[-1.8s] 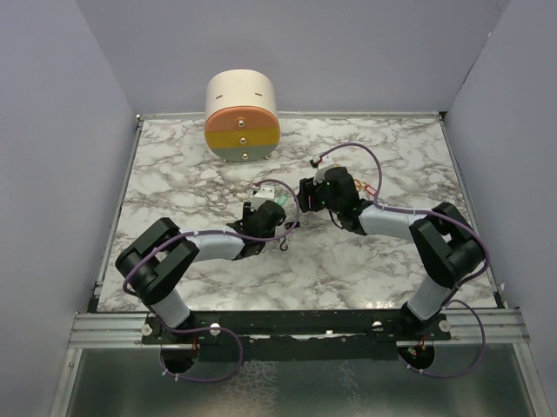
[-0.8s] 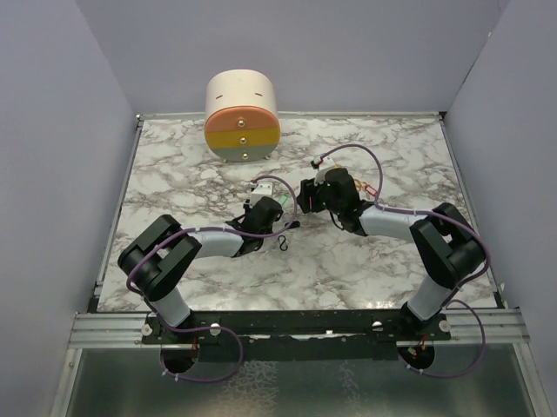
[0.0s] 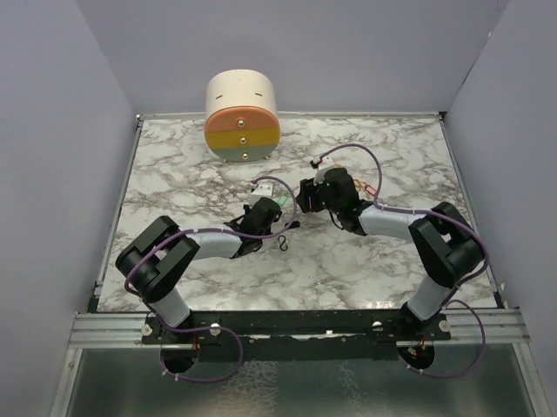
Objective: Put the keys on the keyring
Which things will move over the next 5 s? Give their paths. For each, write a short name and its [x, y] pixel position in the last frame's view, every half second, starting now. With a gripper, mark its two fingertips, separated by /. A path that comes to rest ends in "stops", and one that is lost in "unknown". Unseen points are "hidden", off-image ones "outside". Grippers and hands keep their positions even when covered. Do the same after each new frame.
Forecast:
robot's right gripper: [296, 199]/[309, 194] [290, 195]/[302, 190] [288, 199]/[300, 194] [284, 195]/[296, 192] [280, 195]/[294, 193] [281, 195]/[295, 195] [277, 188]/[291, 189] [272, 184]/[286, 184] [274, 184]/[289, 183] [279, 187]/[293, 186] [276, 182]/[290, 181]

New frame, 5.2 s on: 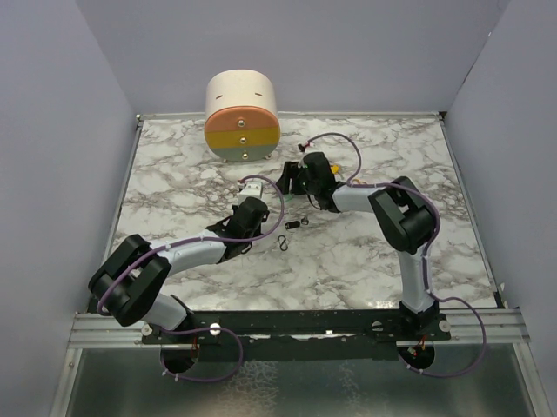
robot's right gripper: [277, 184]/[291, 183] [281, 180]/[296, 178] [290, 194]/[305, 193] [288, 196]/[303, 195] [280, 189]/[294, 189] [279, 187]/[292, 186] [282, 187]/[296, 187] [282, 181]/[296, 181] [277, 178]/[290, 178] [271, 178]/[284, 177] [277, 175]/[290, 174]

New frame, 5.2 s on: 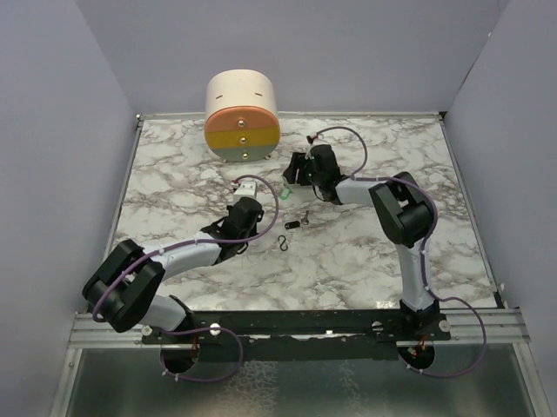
key with green tag: [285, 190] [285, 190] [285, 190] [285, 190] [286, 190] [288, 192] [289, 203] [290, 211] hidden hidden hidden
robot's left gripper: [249, 221]/[250, 221] [249, 221]/[251, 221] [250, 221]/[251, 221] [250, 221]/[251, 221] [250, 221]/[251, 221] [250, 221]/[251, 221] [257, 209]/[259, 209] [270, 203]/[272, 203] [277, 203]/[279, 203] stops
robot's right gripper: [284, 174]/[298, 174] [287, 183]/[299, 182] [285, 186]/[294, 185] [285, 185]/[292, 184] [287, 185]/[291, 184] [289, 185]/[290, 185] [293, 192]/[294, 192] [287, 202]/[288, 201] [284, 207]/[285, 207] stops

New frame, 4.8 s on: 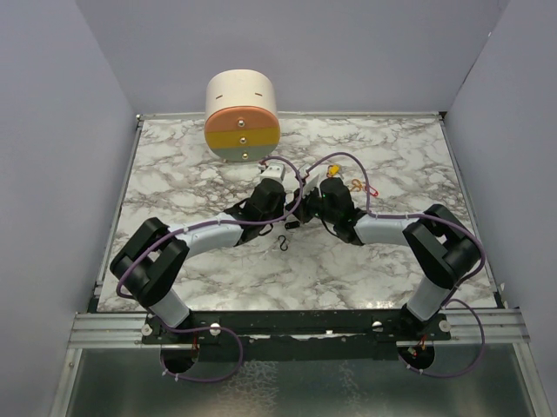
key with green tag: hidden hidden hidden hidden hidden hidden [306, 200] [314, 187] [315, 183] [311, 192] [311, 192]
robot's left gripper: [280, 205]/[282, 205] [280, 205]/[282, 205] [280, 205]/[282, 205] [280, 208]/[282, 208] [281, 207]/[282, 207] [268, 205]/[285, 208] [258, 205]/[276, 207] [246, 210]/[275, 212] [244, 209]/[274, 210] [246, 208]/[275, 209] [249, 221]/[277, 223]
robot's right gripper: [285, 207]/[286, 206] [286, 205]/[287, 204] [286, 205]/[287, 205] [289, 204]/[290, 204] [291, 202]/[292, 202] [298, 197]/[299, 196] [306, 194]/[307, 194] [317, 180]/[318, 180] [313, 169]/[317, 168] [312, 177]/[320, 175] [297, 204]/[306, 200]

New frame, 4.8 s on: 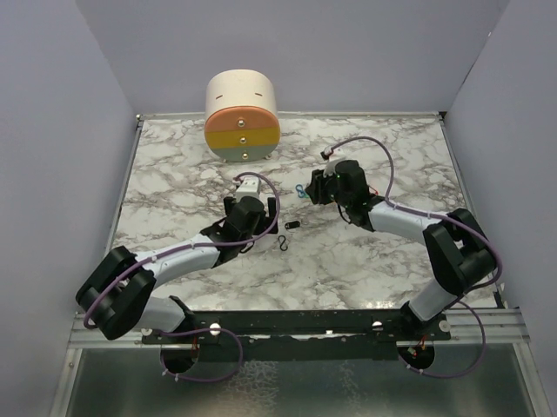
key with black tag: [296, 223] [296, 223] [296, 223] [295, 224] [292, 222] [288, 215] stops
robot's left gripper: [246, 215]/[275, 216] [254, 227]/[281, 230] [253, 230]/[280, 233] [251, 230]/[278, 233] [249, 229]/[276, 232] stops
robot's right gripper: [306, 190]/[315, 187] [298, 221]/[308, 218] [302, 228]/[313, 224] [299, 229]/[312, 226] [288, 220]/[301, 217] [281, 210]/[294, 208] [287, 211]/[301, 208] [281, 199]/[295, 196] [273, 195]/[286, 192] [282, 193]/[295, 190] [292, 204]/[305, 202]

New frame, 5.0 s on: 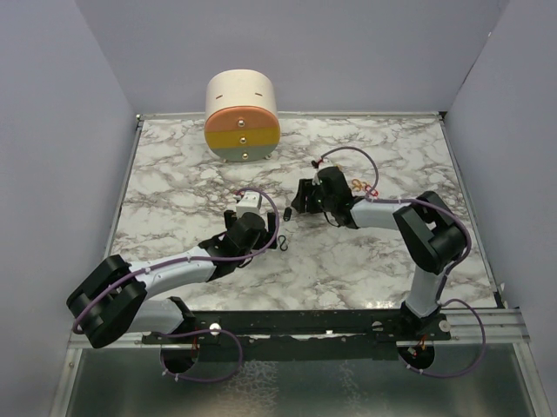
key with black tag: [288, 210] [288, 211] [288, 211] [287, 211] [287, 211] [287, 211] [291, 213] [313, 201] [317, 196] stops
robot's left gripper: [247, 228]/[274, 230] [246, 228]/[274, 230] [246, 228]/[274, 230] [246, 228]/[274, 230] [246, 228]/[273, 231] [245, 230]/[273, 232] [245, 230]/[273, 232] [255, 238]/[281, 242] [266, 242]/[292, 247] [266, 243]/[292, 247] [264, 242]/[287, 245]
robot's right gripper: [292, 204]/[305, 202] [288, 209]/[299, 208] [283, 207]/[293, 208] [284, 206]/[291, 207] [287, 206]/[291, 207] [289, 206]/[291, 207] [295, 207]/[296, 207] [311, 196]/[312, 195] [320, 190]/[321, 189] stops

